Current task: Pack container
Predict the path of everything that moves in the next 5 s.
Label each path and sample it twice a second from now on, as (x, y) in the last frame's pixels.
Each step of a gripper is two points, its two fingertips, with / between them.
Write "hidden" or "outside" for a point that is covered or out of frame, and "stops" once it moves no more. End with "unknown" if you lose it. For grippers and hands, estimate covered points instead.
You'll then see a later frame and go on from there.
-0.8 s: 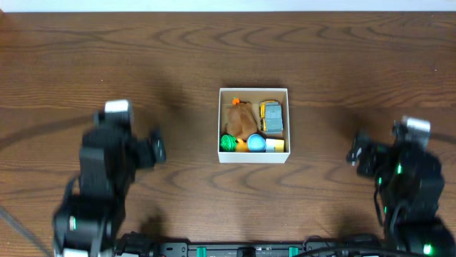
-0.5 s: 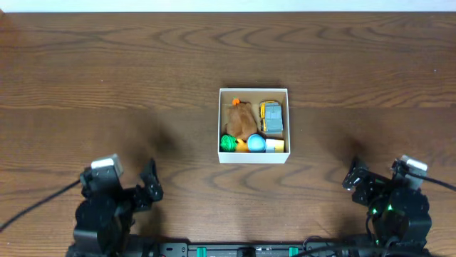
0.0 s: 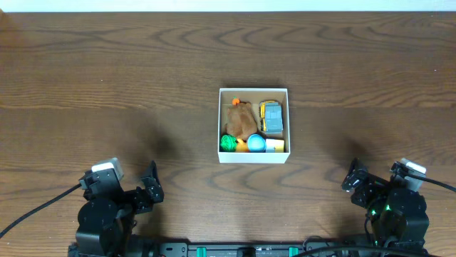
robot's left gripper: (114, 171)/(152, 163) (114, 171)/(152, 163) (114, 171)/(152, 163) (114, 171)/(152, 163) (114, 171)/(152, 163) (114, 171)/(152, 163) (107, 183)/(145, 172) (107, 149)/(145, 141) (116, 148)/(152, 142) stops
robot's right gripper: (355, 159)/(391, 174) (354, 165)/(389, 180) (353, 151)/(389, 161) (339, 140)/(375, 145) stops

